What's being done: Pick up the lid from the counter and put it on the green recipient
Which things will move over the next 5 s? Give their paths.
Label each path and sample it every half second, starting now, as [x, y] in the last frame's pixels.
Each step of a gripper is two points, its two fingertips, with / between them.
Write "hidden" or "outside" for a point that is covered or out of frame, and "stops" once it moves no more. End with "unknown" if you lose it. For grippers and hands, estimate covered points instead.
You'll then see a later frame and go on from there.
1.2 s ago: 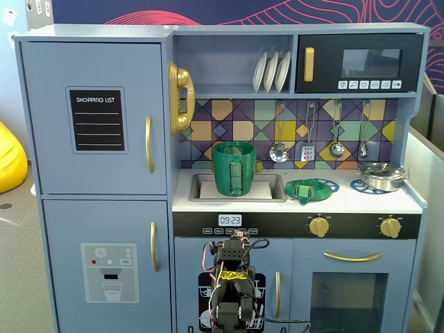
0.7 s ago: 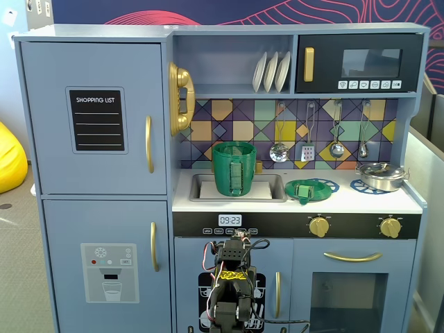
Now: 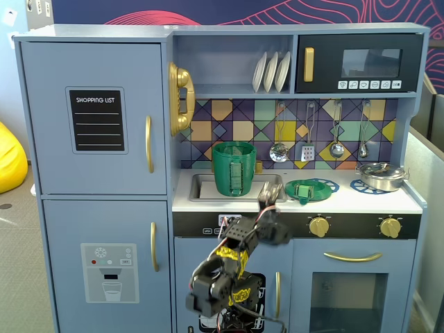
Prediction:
green round lid: [308, 190] [308, 190] [308, 190] [309, 190] [305, 175] [274, 160] [243, 145] [236, 143] stops
black robot gripper: [279, 230]/[289, 232] [291, 193]/[310, 191] [300, 190]/[318, 190] [301, 191]/[311, 191] [298, 176]/[307, 176] [268, 161]/[279, 161] [238, 147]/[250, 147] [232, 145]/[245, 145] [231, 146]/[246, 146] [231, 148]/[246, 148] [230, 168]/[248, 168]

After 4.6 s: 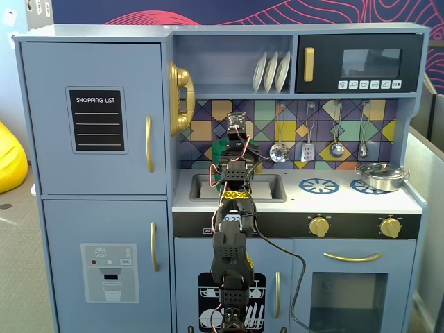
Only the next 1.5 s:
black robot gripper: [231, 148]/[248, 148] [230, 174]/[248, 174] [229, 204]/[247, 204] [232, 243]/[240, 243]

